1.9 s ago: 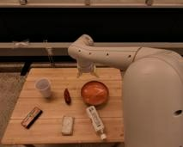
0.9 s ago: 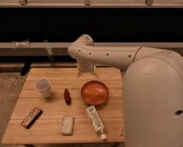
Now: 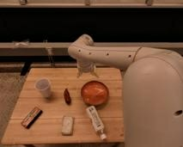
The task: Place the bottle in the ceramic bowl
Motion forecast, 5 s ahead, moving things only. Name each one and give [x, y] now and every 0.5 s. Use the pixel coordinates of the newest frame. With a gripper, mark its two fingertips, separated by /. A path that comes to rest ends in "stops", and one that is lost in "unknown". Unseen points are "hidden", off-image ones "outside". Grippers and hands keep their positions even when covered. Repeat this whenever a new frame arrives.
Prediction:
clear plastic bottle with white label: [96, 122] [96, 122] [96, 122] [96, 122] [96, 122] [96, 122] [97, 122] [100, 118] [106, 108] [106, 99] [102, 91]
robot's right gripper: [94, 76]/[75, 78] [95, 77]/[75, 79] [95, 90]/[74, 95] [98, 104]/[78, 110] [102, 109]/[82, 115] [103, 111]/[84, 117] [98, 114]/[89, 117] [96, 111]/[95, 111] [101, 101]/[100, 101] [102, 93]/[100, 93] [104, 83]/[91, 88]

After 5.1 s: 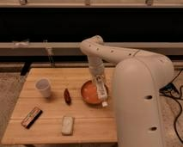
clear plastic bottle with white label: [101, 90] [95, 81] [83, 80] [73, 79] [69, 79] [69, 79] [69, 79] [69, 79] [69, 79] [69, 79] [71, 78]
robot's right gripper: [104, 82]/[89, 87] [100, 75]/[83, 81] [96, 75]/[79, 80] [96, 76]/[78, 81] [91, 74]/[73, 77] [83, 71]/[64, 74] [80, 73]/[62, 76] [77, 75]/[60, 77] [75, 77]/[59, 79] [70, 79]/[62, 81] [67, 78]/[66, 79]

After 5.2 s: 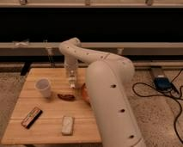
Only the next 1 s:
clear plastic bottle with white label: [72, 77] [84, 79] [95, 84]
robot's right gripper: [69, 77]/[68, 77] [81, 78]/[79, 78] [98, 82]/[85, 82]

